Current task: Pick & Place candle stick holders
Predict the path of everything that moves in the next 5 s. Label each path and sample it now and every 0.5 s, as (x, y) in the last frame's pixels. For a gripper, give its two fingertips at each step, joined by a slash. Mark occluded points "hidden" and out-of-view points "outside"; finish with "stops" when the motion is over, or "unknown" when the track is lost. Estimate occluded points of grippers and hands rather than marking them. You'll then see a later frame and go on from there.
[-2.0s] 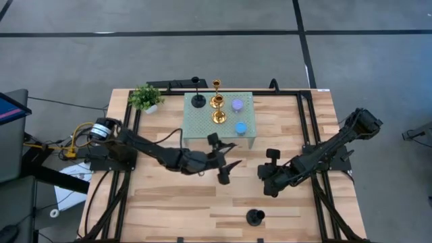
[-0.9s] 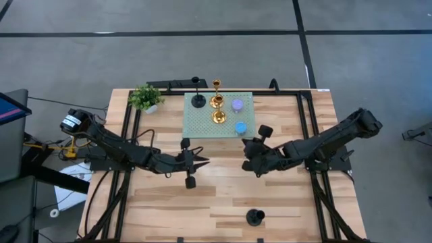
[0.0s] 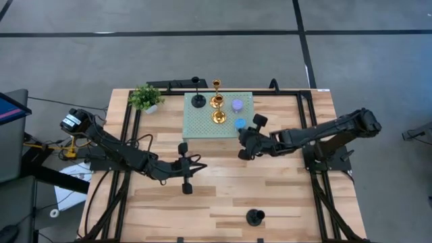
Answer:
robot's left gripper: (207, 166)/(207, 166) (195, 167)/(195, 167) (177, 167)/(177, 167) stops
robot's right gripper: (239, 130)/(239, 130) (241, 148)/(241, 148) (255, 163)/(255, 163) (275, 190)/(275, 190) (276, 199)/(276, 199) (265, 203)/(264, 200) (262, 216)/(259, 207) (261, 218)/(258, 210) (261, 220)/(258, 211) (259, 219)/(257, 211) (259, 217)/(258, 213)

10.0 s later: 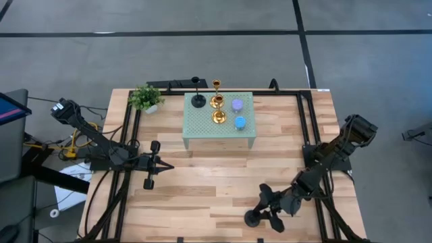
black candlestick holder: (253, 218) (254, 217) (255, 223) (244, 208) (232, 192) (222, 179) (215, 178) (209, 177) stops
robot's left gripper: (174, 168)/(174, 168) (174, 168)/(174, 168) (174, 168)/(174, 168) (174, 167)/(174, 168) (179, 166)/(179, 166) (203, 167)/(202, 172) (214, 170)/(212, 180) (215, 171)/(214, 179) (214, 172)/(214, 178) stops
robot's right gripper: (255, 220)/(253, 214) (255, 222)/(253, 217) (254, 219)/(254, 219) (245, 204)/(245, 204) (229, 184)/(229, 184) (224, 175)/(224, 175) (219, 175)/(219, 175) (208, 176)/(208, 176) (210, 173)/(210, 173) (209, 173)/(209, 173) (216, 177)/(215, 174)

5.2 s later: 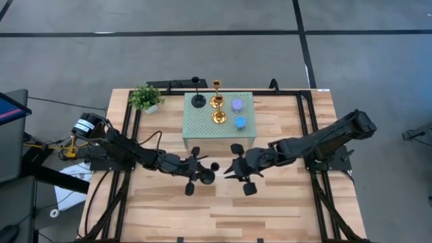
black candlestick holder: (210, 173) (199, 153) (198, 137) (198, 120) (203, 114) (203, 114) (200, 116) stops
robot's left gripper: (214, 174)/(214, 174) (205, 154)/(205, 154) (202, 132)/(202, 132) (203, 118)/(203, 118) (208, 114)/(208, 114) (207, 113)/(207, 114) (200, 114)/(201, 117) (192, 118)/(193, 122) (190, 144)/(190, 146) (182, 144)/(182, 145) (174, 144)/(174, 144)
robot's right gripper: (224, 178)/(223, 175) (237, 191)/(236, 188) (241, 183)/(241, 181) (247, 177)/(247, 177) (247, 178)/(247, 178) (248, 181)/(248, 181) (248, 181)/(248, 181) (248, 181)/(248, 181) (251, 172)/(251, 172) (265, 163)/(265, 163) (279, 153)/(279, 153)

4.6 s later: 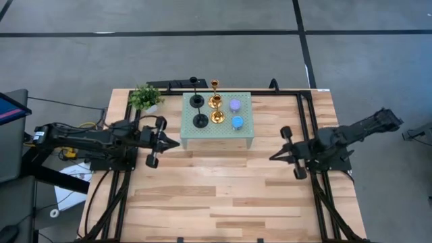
robot's left gripper: (181, 144)/(181, 145) (172, 145)/(172, 145) (160, 158)/(160, 158) (157, 151)/(157, 151) (160, 154)/(160, 154) (166, 166)/(165, 167) stops
robot's right gripper: (269, 160)/(269, 160) (279, 153)/(279, 153) (288, 150)/(288, 150) (289, 150)/(289, 150) (288, 151)/(288, 151) (283, 157)/(283, 157) (277, 162)/(277, 162) stops

